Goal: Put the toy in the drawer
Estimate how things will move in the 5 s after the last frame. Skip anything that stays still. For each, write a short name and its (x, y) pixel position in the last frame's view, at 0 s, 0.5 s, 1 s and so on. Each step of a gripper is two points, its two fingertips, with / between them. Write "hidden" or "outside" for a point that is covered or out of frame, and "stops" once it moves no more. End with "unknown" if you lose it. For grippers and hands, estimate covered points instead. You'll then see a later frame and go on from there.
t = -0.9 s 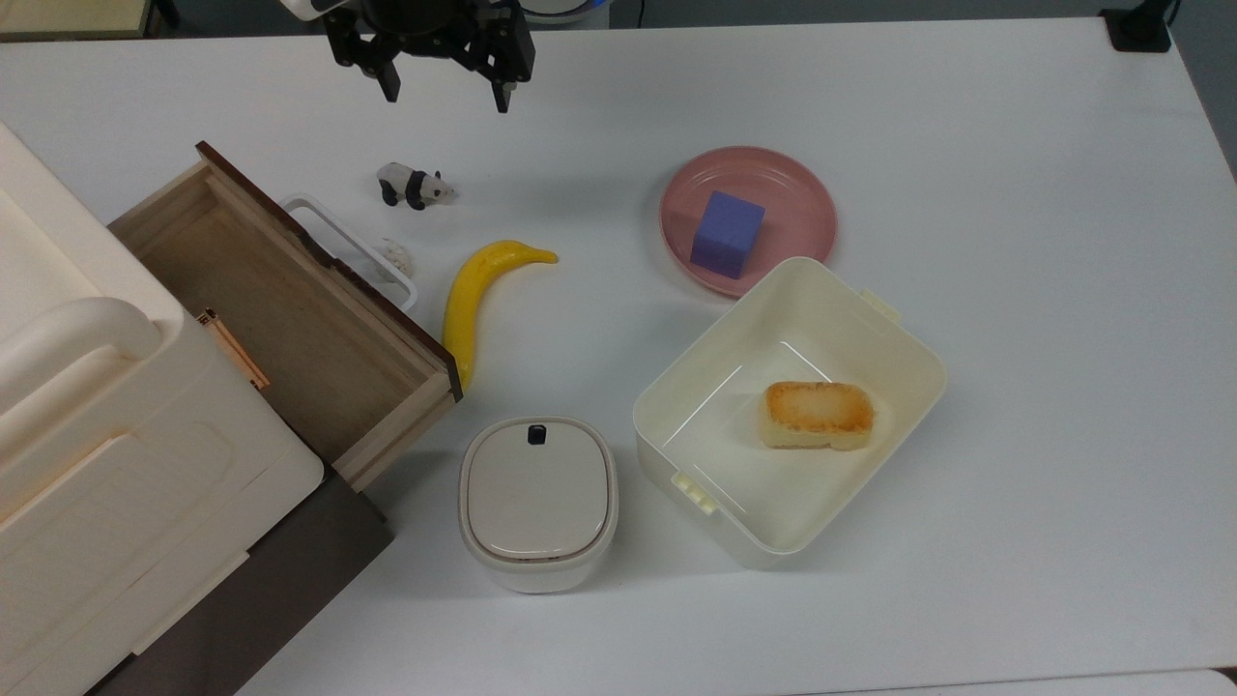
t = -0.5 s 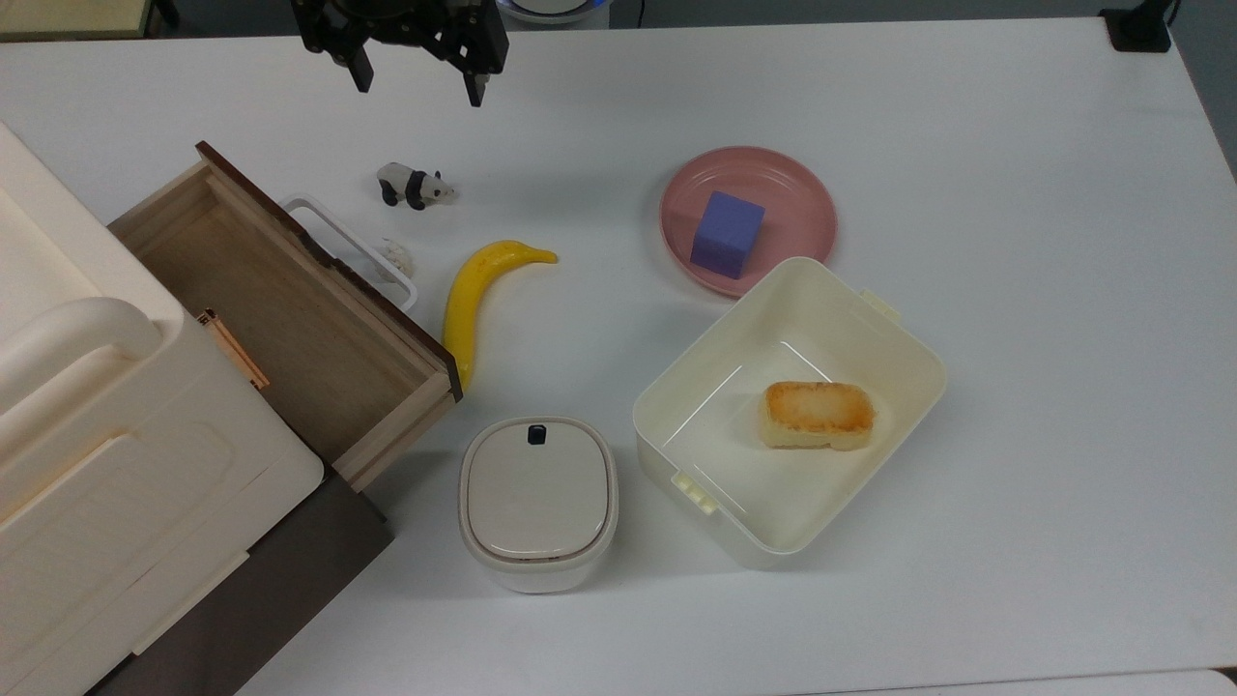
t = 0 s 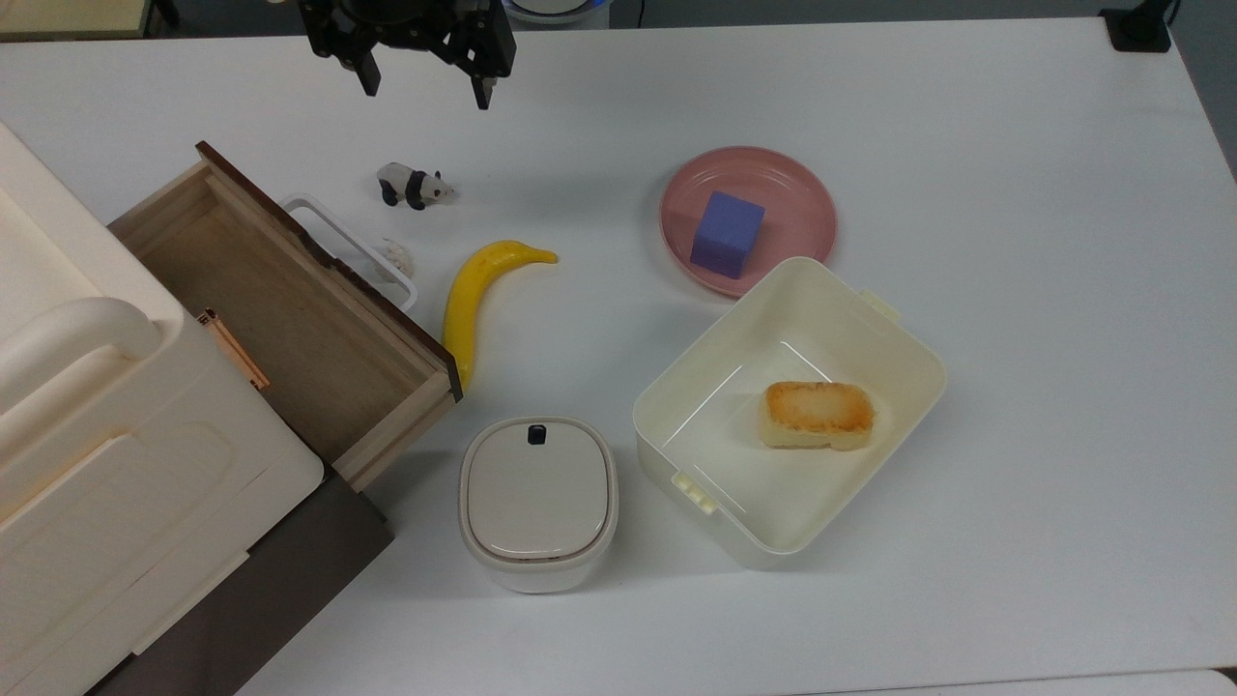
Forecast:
gripper: (376, 87)/(477, 98) (379, 90)/(479, 101) (391, 74)/(487, 79) (383, 87)/(467, 59) (392, 149)/(448, 102) (382, 196)/(425, 146) (391, 212)/(419, 174) (386, 204)/(410, 173) (387, 195)/(409, 166) (392, 190)/(404, 174) (389, 189)/(401, 173)

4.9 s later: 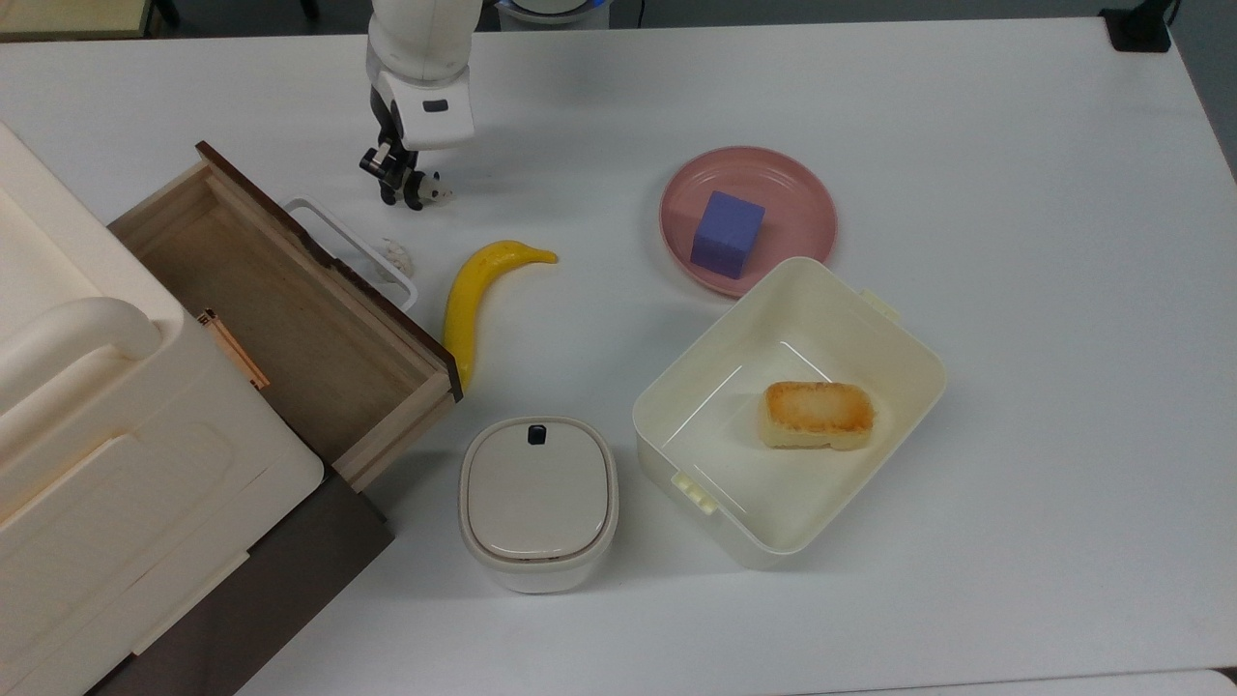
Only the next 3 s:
toy panda: (416, 188) (407, 170) (385, 143) (330, 163) (247, 293) hidden hidden
gripper: (391, 190)/(403, 174) (375, 168)/(390, 152) (355, 134)/(377, 119) (298, 135)/(324, 121) (252, 229)/(274, 219) (263, 248)/(269, 245) (240, 224)/(329, 195)

